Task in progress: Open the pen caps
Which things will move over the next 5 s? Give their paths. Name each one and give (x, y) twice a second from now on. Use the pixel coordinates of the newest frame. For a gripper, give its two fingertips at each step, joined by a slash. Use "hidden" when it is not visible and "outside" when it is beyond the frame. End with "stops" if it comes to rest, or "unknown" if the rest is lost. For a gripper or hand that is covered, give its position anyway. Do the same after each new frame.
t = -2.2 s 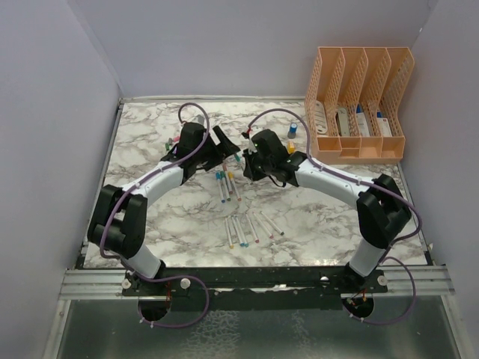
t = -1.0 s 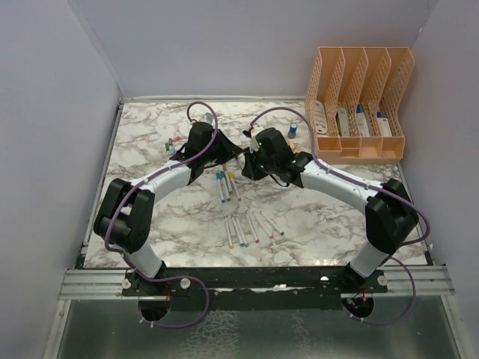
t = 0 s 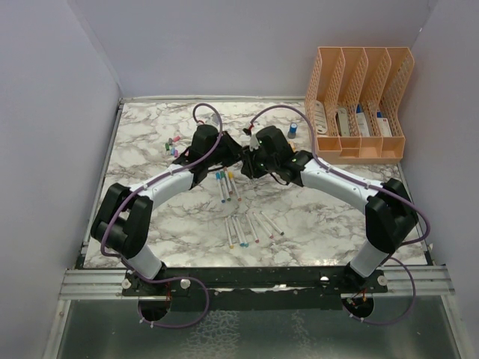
white pen with teal tip: (248, 168) (250, 168) (267, 194) (275, 197) (278, 201) (279, 207) (281, 212) stops
teal pen cap: hidden hidden (219, 127) (212, 139) hidden hidden (195, 158) stops
robot's left gripper: (249, 154)/(251, 153) (247, 152)/(249, 151) (221, 122)/(223, 121) (203, 147)/(205, 146) (193, 155)/(195, 154) (187, 156)/(195, 152) (187, 141)/(195, 136) (187, 147)/(206, 135) stops
robot's right gripper: (241, 171)/(245, 170) (242, 170)/(244, 170) (258, 191)/(259, 190) (268, 194)/(270, 193) (273, 196)/(275, 195) (277, 204)/(279, 203) (275, 212)/(282, 209) (254, 185)/(270, 179) (238, 191)/(252, 183) (237, 196)/(247, 190) (237, 193)/(241, 190)

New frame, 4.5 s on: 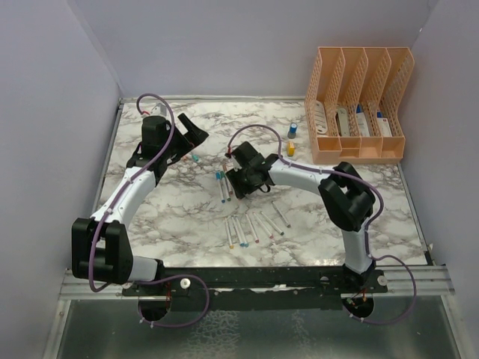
white pen with yellow tip: (235, 186) (237, 186) (241, 185) (243, 178) (245, 170) (245, 169) (246, 169) (249, 169) (258, 174) (270, 185) (283, 192)
yellow pen cap: hidden hidden (235, 174) (237, 166) (238, 159) (239, 157) (239, 157) hidden hidden hidden hidden
robot's left gripper: (189, 146)/(207, 134) (189, 147)/(207, 134) (194, 149)/(211, 137) (227, 159)/(245, 150) (238, 157)/(249, 150) (242, 154)/(247, 151) (245, 153)/(247, 152) (255, 157)/(256, 156) (253, 155)/(255, 154) (218, 133)/(220, 132) (204, 149)/(206, 148)
robot's right gripper: (237, 196)/(247, 190) (237, 193)/(242, 190) (245, 191)/(246, 191) (252, 179)/(253, 179) (247, 174)/(248, 174) (247, 175)/(248, 175) (243, 177)/(251, 173) (240, 175)/(250, 171) (247, 172)/(249, 171) (261, 191)/(262, 191) (278, 189)/(280, 188)

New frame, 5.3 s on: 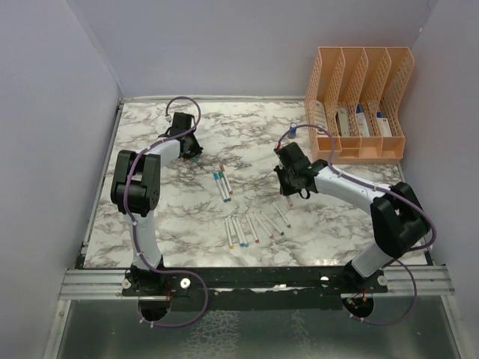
white pen with yellow tip: (287, 194) (290, 200) (291, 207) stops
white pen with brown tip: (226, 179) (226, 179) (226, 179) (226, 179) (226, 179) (226, 179) (230, 179) (243, 179) (250, 175) (249, 172) (248, 171)
brown pen cap: (222, 168) (222, 168) (222, 168) (222, 168) hidden hidden hidden (241, 169) (242, 164) (241, 161) (240, 159)
robot's left gripper: (197, 154)/(200, 153) (192, 154)/(200, 150) (189, 132)/(199, 126) (190, 144)/(208, 131) (186, 146)/(203, 133) (184, 150)/(200, 136) (184, 151)/(200, 137) (186, 153)/(202, 138) (220, 155)/(236, 144) (233, 157)/(246, 149) (241, 156)/(246, 153)
robot's right gripper: (283, 191)/(285, 190) (288, 199)/(290, 198) (284, 201)/(293, 198) (252, 181)/(266, 175) (228, 183)/(241, 176) (228, 185)/(238, 179) (229, 184)/(237, 180) (236, 182)/(238, 181) (253, 181)/(255, 180) (248, 175)/(250, 175) (246, 176)/(247, 175)

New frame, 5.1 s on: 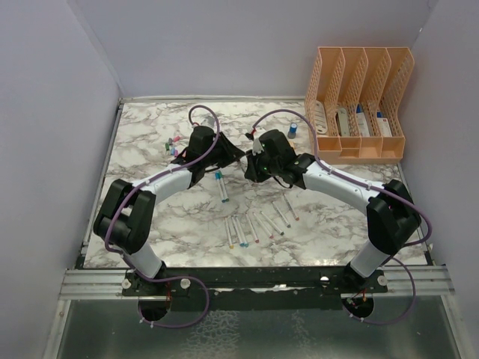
white pen with brown tip: (248, 171) (248, 171) (250, 174) (260, 181) (278, 194) (296, 190) (301, 193) (300, 199) (299, 204) stops
brown pen cap: (240, 159) hidden hidden hidden (217, 135) hidden (204, 154) stops
robot's left gripper: (242, 155)/(245, 153) (245, 155)/(246, 154) (251, 158)/(252, 156) (251, 150)/(253, 149) (218, 131)/(220, 130) (204, 147)/(206, 146) (199, 152)/(206, 151) (196, 147)/(206, 143) (194, 135)/(214, 125) (192, 137)/(212, 126) (177, 143)/(194, 129)
robot's right gripper: (246, 176)/(247, 175) (241, 178)/(252, 172) (241, 173)/(246, 170) (247, 167)/(249, 166) (273, 187)/(275, 186) (294, 183)/(296, 183) (299, 190)/(300, 190) (296, 197)/(299, 196) (289, 190)/(301, 187) (247, 179)/(262, 172) (226, 188)/(240, 180)

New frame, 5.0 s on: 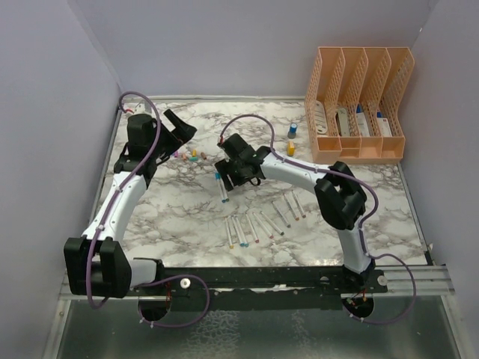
white pen with green tip: (223, 185) (223, 185) (226, 185) (228, 183) (237, 174) (237, 168) (237, 168) (238, 168) (243, 168) (252, 168) (278, 188)
green pen cap: (220, 174) hidden hidden (221, 172) (231, 162) (231, 157) (231, 156) hidden hidden hidden hidden
robot's left gripper: (177, 142)/(195, 129) (173, 146)/(191, 132) (173, 148)/(190, 134) (178, 149)/(194, 134) (210, 158)/(225, 146) (231, 154)/(241, 147) (238, 153)/(240, 151) (239, 152)/(241, 151) (246, 152)/(248, 151) (248, 149)/(249, 148) (228, 131)/(229, 130)
robot's right gripper: (226, 188)/(241, 180) (223, 190)/(236, 184) (226, 190)/(235, 185) (231, 187)/(232, 187) (239, 178)/(240, 177) (238, 173)/(239, 172) (238, 172)/(239, 172) (232, 174)/(246, 168) (236, 170)/(243, 167) (242, 168)/(244, 167) (273, 184)/(276, 183)

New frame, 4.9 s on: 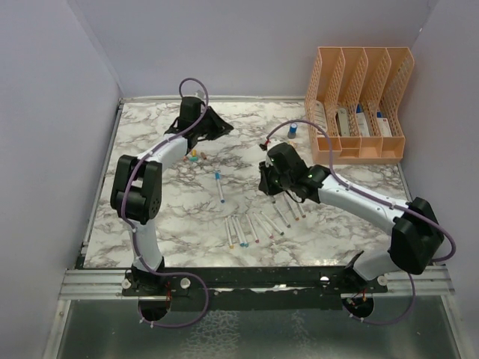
white pen with green tip: (269, 190) (305, 182) (311, 188) (309, 194) (310, 198) (311, 201) (311, 201) hidden hidden (311, 201) (311, 201)
white pen with blue cap: (220, 188) (220, 188) (220, 188) (220, 188) (220, 188) (220, 188) (220, 188) (220, 188) (219, 188) (232, 182) (238, 178)
robot's left gripper: (232, 129)/(233, 128) (219, 148)/(221, 147) (208, 151)/(213, 148) (201, 144)/(209, 139) (197, 132)/(206, 126) (190, 134)/(208, 121) (174, 139)/(191, 124) (167, 144)/(184, 129) (166, 146)/(182, 130) (184, 158)/(199, 142) (223, 162)/(237, 152)
robot's right gripper: (262, 186)/(264, 185) (302, 180)/(304, 179) (309, 187)/(312, 187) (307, 195)/(309, 195) (302, 197)/(313, 196) (282, 160)/(296, 158) (224, 185)/(237, 178) (214, 192)/(225, 185) (218, 190)/(221, 189) (235, 191)/(236, 191) (237, 178)/(239, 177)

